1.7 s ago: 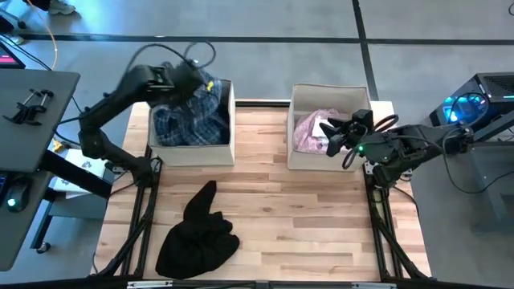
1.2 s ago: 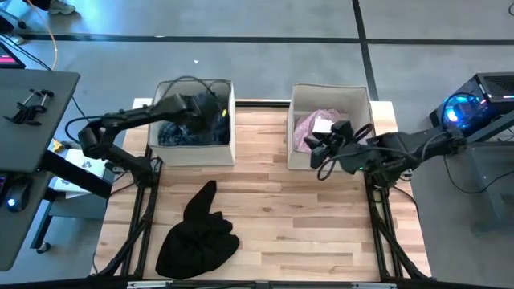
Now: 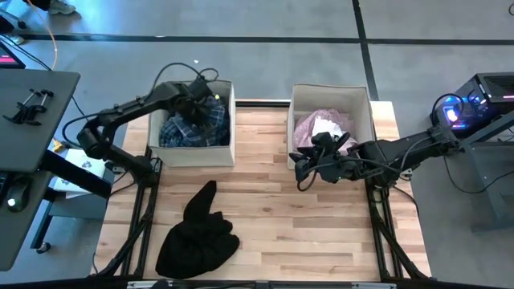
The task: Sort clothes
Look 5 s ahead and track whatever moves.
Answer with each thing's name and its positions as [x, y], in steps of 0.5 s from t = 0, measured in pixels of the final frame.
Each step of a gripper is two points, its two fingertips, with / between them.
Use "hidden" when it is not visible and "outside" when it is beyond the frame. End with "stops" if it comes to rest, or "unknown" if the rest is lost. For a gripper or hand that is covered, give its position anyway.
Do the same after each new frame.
black garment: [197, 239] [197, 239] [197, 239] [197, 239] [197, 239] [197, 239] [197, 239] [197, 239] [197, 238] [222, 216] [227, 163]
robot's left gripper: [201, 124]/[207, 130] [207, 109]/[213, 116] [207, 130]/[213, 133] [209, 115]/[215, 118] [210, 105]/[213, 112] [191, 155]/[189, 165] [195, 200]/[191, 209] [191, 225]/[188, 234] [189, 231]/[189, 231] [207, 202]/[207, 202] [224, 145]/[224, 146]
robot's right gripper: [290, 154]/[297, 150] [290, 145]/[297, 141] [287, 148]/[294, 144] [287, 148]/[294, 144] [285, 139]/[292, 134] [284, 125]/[291, 121] stops

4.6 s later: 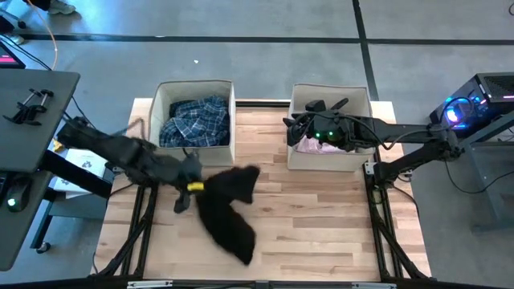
black garment: [228, 211] [227, 151] [217, 92] [188, 65] [184, 82] [184, 111] [191, 123] stops
robot's left gripper: [213, 192]/[213, 192] [225, 135]/[225, 136] [192, 63]/[192, 64] [160, 29]/[160, 30] [165, 55]/[165, 56] [185, 89]/[185, 90] [209, 132]/[209, 133] [213, 131]/[214, 132] [208, 110]/[210, 114] [188, 117]/[191, 121] [181, 126]/[185, 129]
robot's right gripper: [284, 120]/[291, 117] [280, 124]/[286, 120] [276, 128]/[282, 123] [276, 128]/[282, 123] [276, 127]/[282, 123] [276, 129]/[282, 125] [276, 139]/[282, 134] [276, 139]/[282, 134] [277, 136]/[283, 130] stops

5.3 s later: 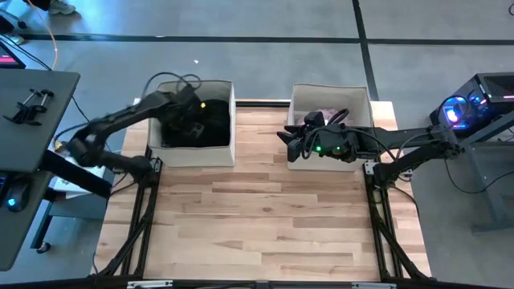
robot's left gripper: [187, 128]/[191, 131] [190, 136]/[194, 139] [185, 115]/[189, 118] [203, 92]/[206, 95] [220, 114]/[223, 117] [218, 125]/[221, 128] [205, 106]/[209, 109] [183, 107]/[185, 111] [194, 128]/[193, 132] [200, 133]/[198, 136] [200, 131]/[198, 133]
robot's right gripper: [278, 134]/[284, 129] [278, 135]/[284, 130] [278, 135]/[283, 130] [278, 135]/[284, 130] [278, 135]/[284, 130] [277, 140]/[282, 135] [284, 134]/[290, 129] [330, 133]/[329, 124] [333, 149]/[332, 148] [358, 151]/[358, 151] [340, 168]/[340, 168]

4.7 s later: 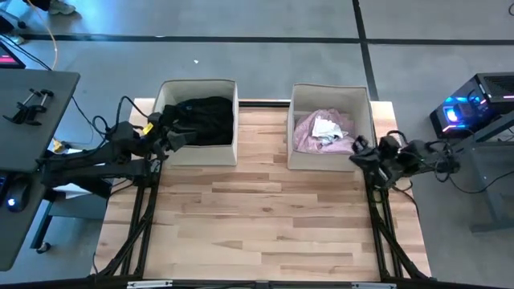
robot's left gripper: [200, 132]/[198, 135] [199, 130]/[198, 132] [201, 132]/[200, 134] [202, 136]/[200, 139] [196, 167]/[196, 168] [184, 175]/[184, 175] [204, 174]/[204, 174] stops
robot's right gripper: [349, 158]/[349, 158] [327, 178]/[327, 178] stops

